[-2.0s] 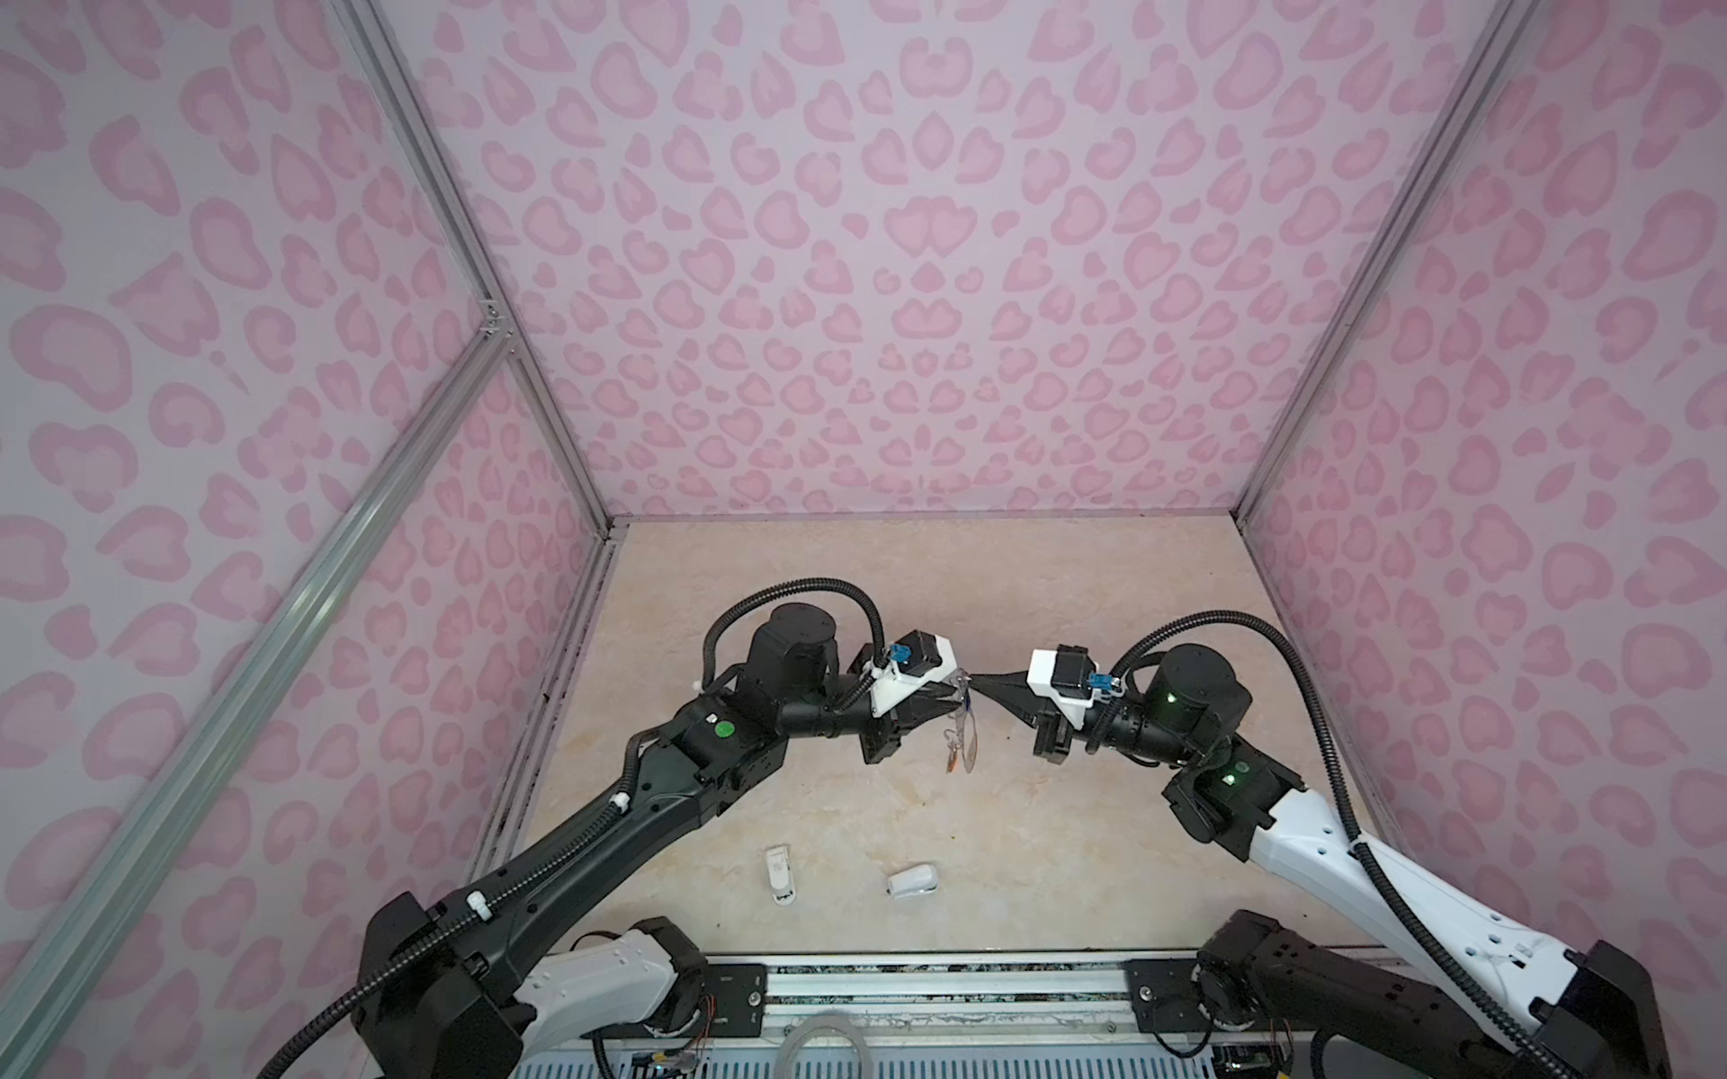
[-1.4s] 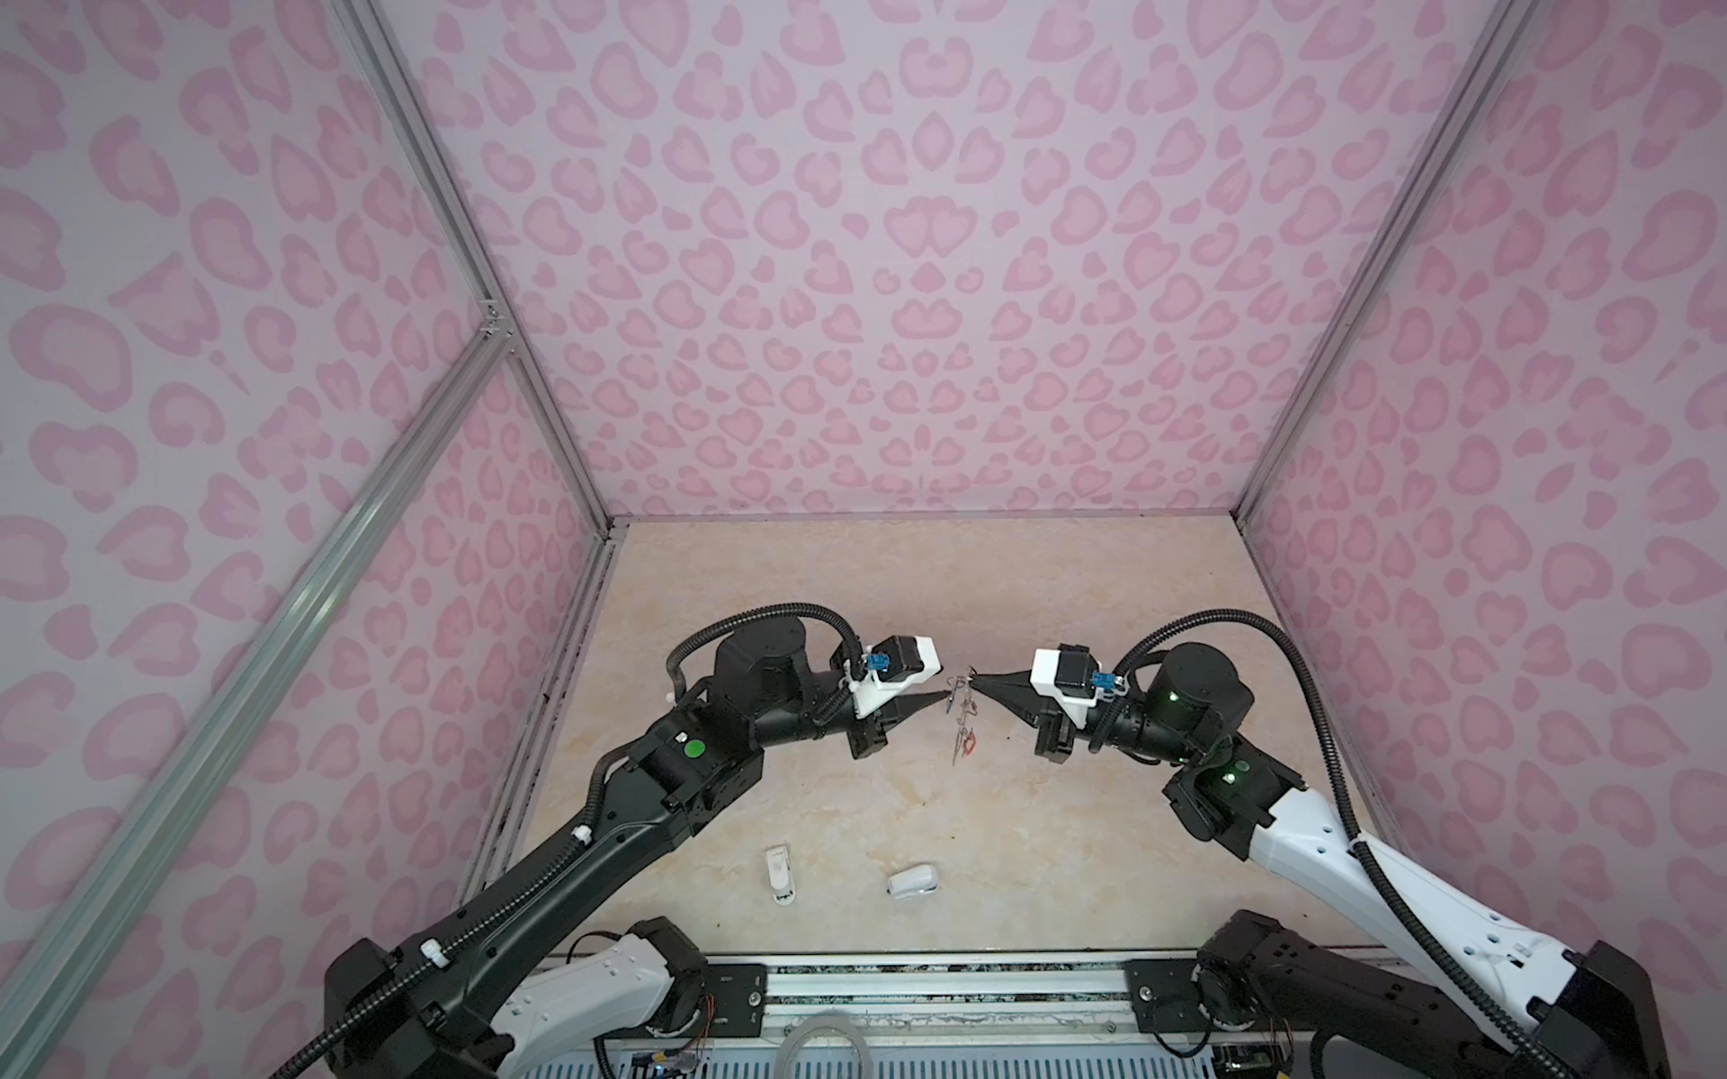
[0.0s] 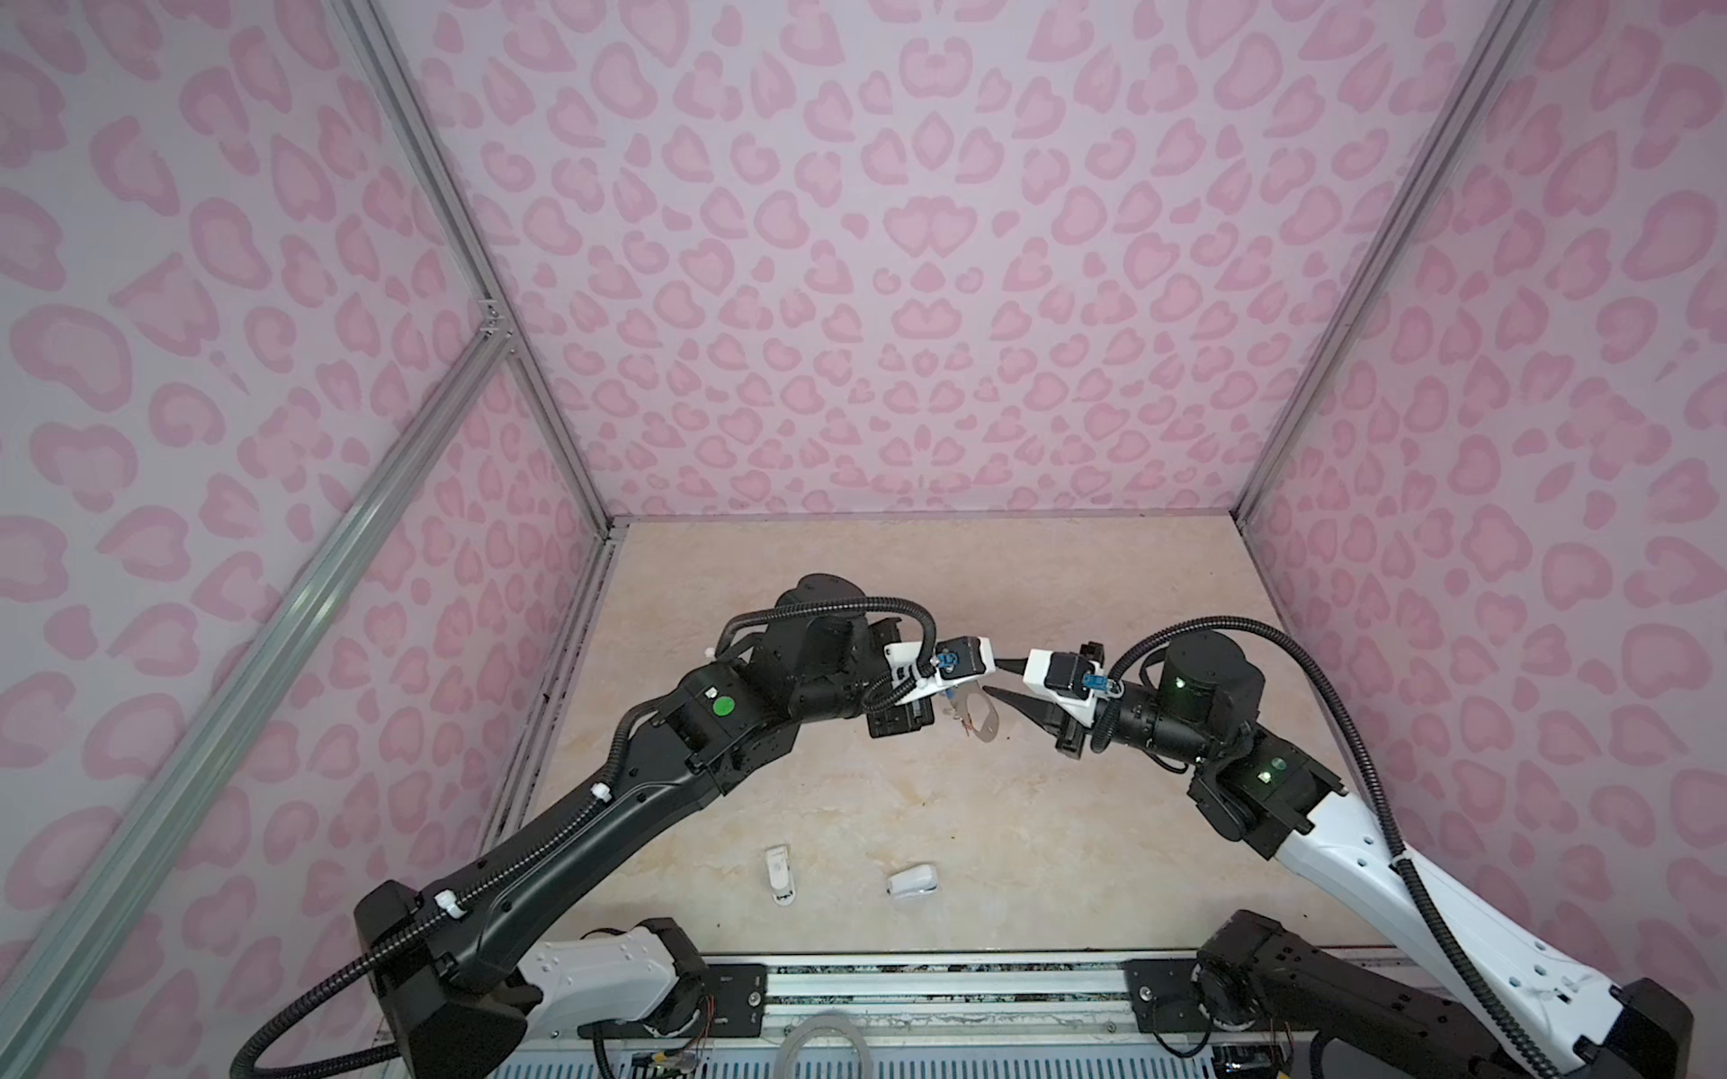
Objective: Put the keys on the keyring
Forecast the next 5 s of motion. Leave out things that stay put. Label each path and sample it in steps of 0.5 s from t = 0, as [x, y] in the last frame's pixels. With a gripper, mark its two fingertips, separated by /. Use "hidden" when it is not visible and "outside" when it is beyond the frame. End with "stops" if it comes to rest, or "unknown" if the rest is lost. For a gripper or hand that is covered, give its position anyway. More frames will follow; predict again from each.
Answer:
key with red tag: [963, 720] [961, 736] [962, 753] [965, 769] [961, 757] [996, 782] [993, 738] [952, 762] [948, 738] [991, 723] [950, 746]
robot's left gripper: [963, 668]/[963, 669] [962, 677]/[962, 677] [961, 669]/[963, 689] [934, 659]/[947, 696] [947, 661]/[959, 689] [962, 679]/[962, 680] [971, 692]/[971, 694] [960, 675]/[967, 698] [969, 674]/[977, 703] [974, 684]/[974, 685] [963, 684]/[964, 686]

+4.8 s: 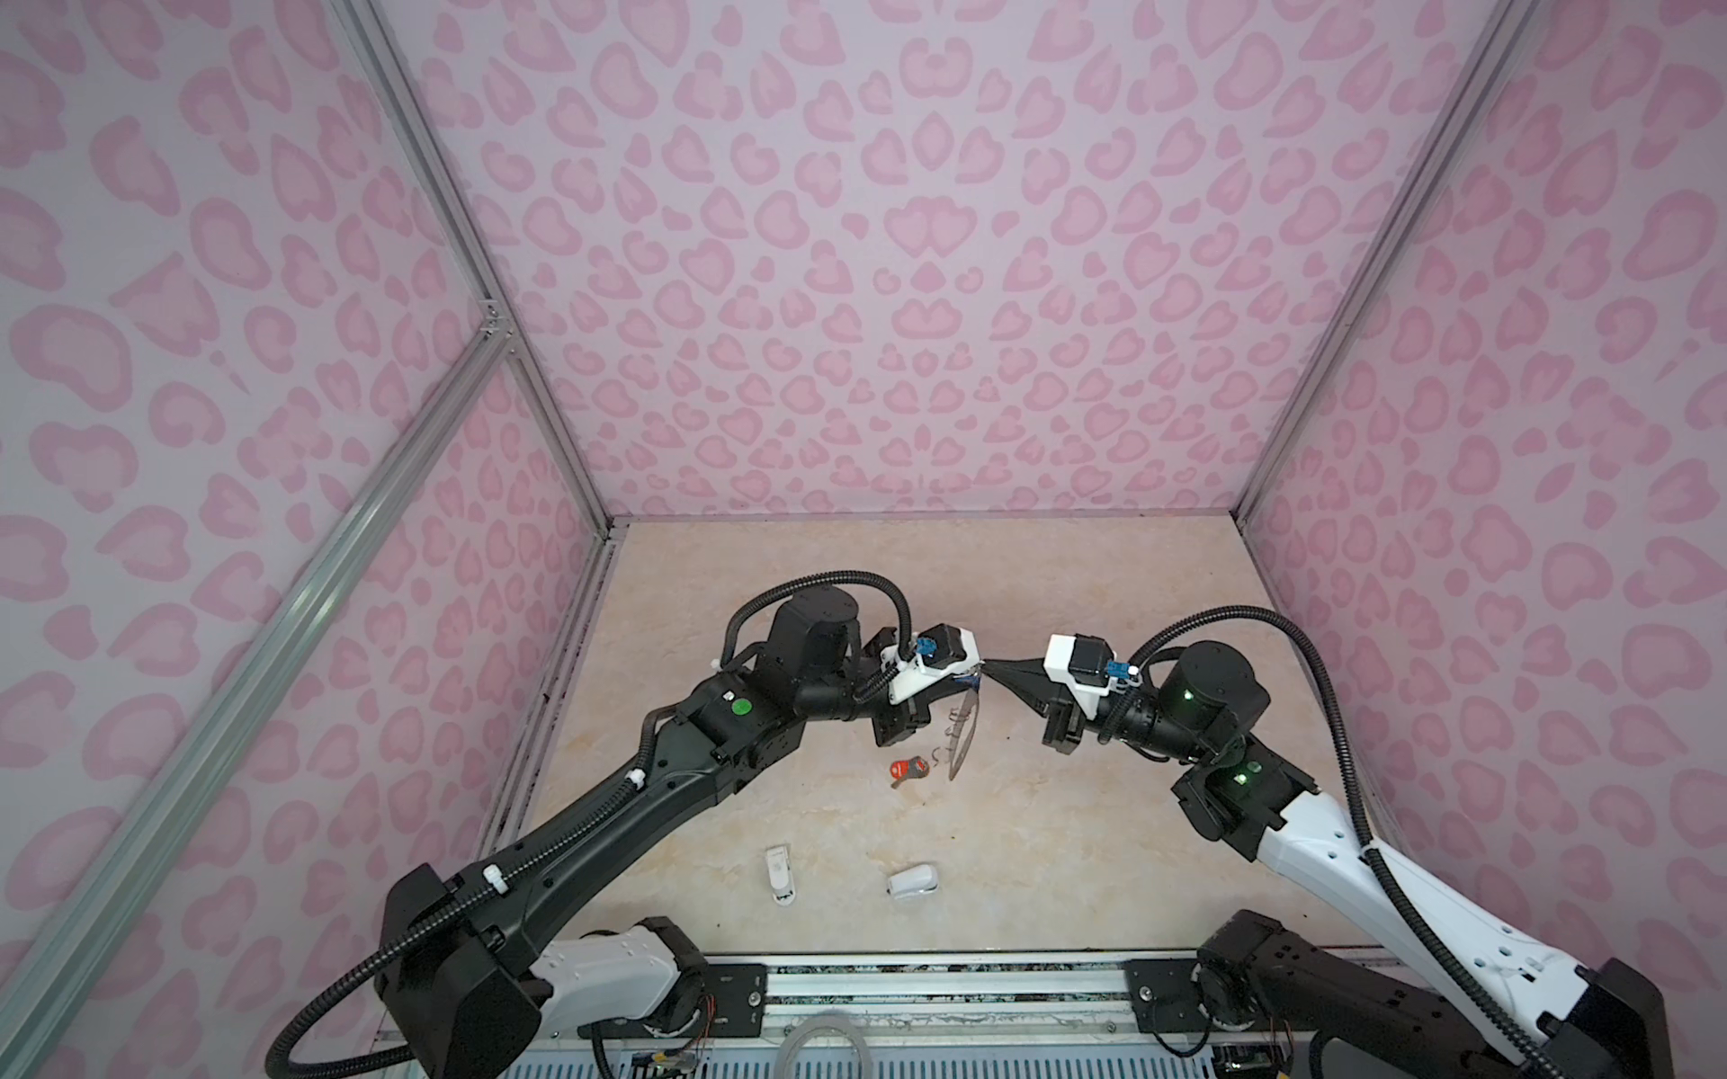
key with red tag: [909, 769] [996, 720] [969, 753] [942, 785] [963, 756] [959, 748] [993, 737] [987, 753] [962, 756] [973, 741] [984, 739]

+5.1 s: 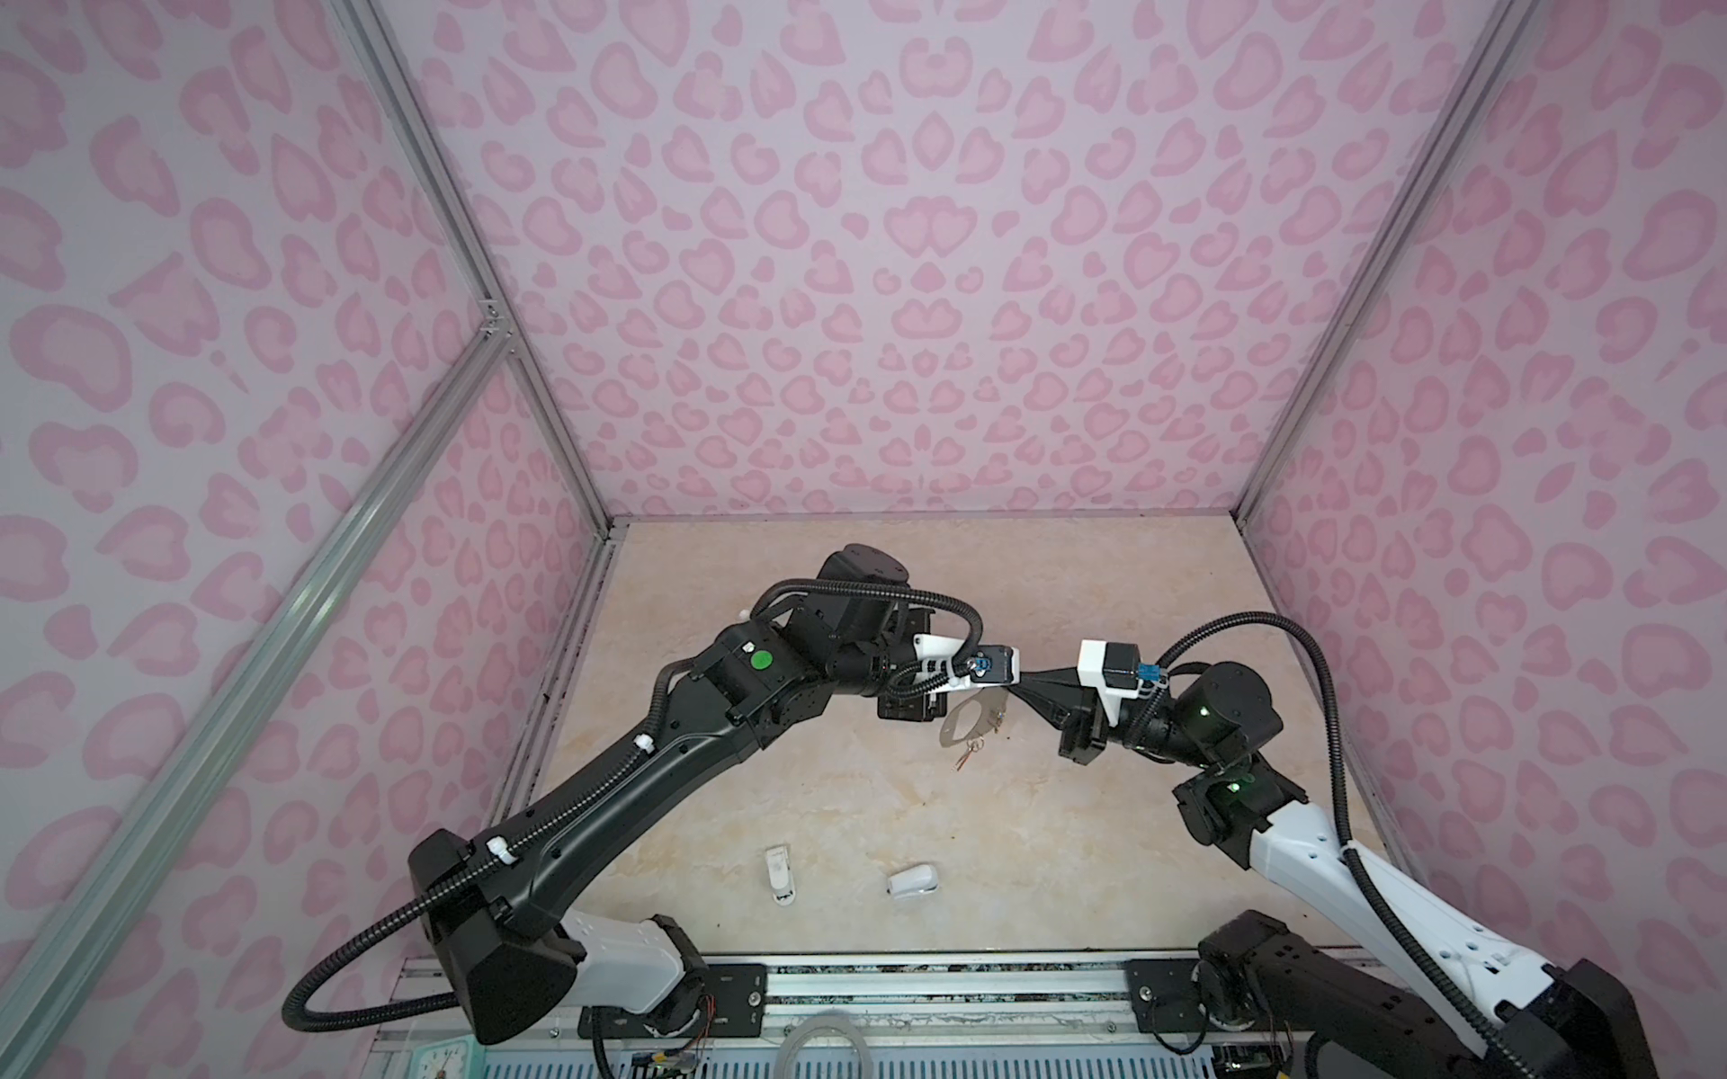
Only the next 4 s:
grey metal keyring plate: [971, 718] [994, 725] [998, 738] [1023, 689] [1055, 665] [978, 686] [949, 702] stops
key with red tag: [966, 753] [1011, 771] [990, 771] [969, 707] [1084, 706] [1040, 691] [1015, 699] stops
robot's left gripper: [974, 665]/[974, 667] [982, 662]/[982, 665] [985, 667]/[985, 669] [1043, 627]/[1043, 629] [1024, 640]/[1025, 641] [920, 689]/[921, 691] [870, 730]/[871, 734] [804, 687]/[840, 736] [654, 693]/[721, 688]
robot's right gripper: [1001, 678]/[1001, 678] [1009, 682]/[1009, 681] [1012, 684]/[1012, 684] [1107, 641]/[1134, 622] [1146, 659]/[1177, 646] [1130, 676]/[1158, 663] [1111, 690]/[1137, 675] [1103, 694]/[1146, 673] [1144, 692]/[1214, 692]

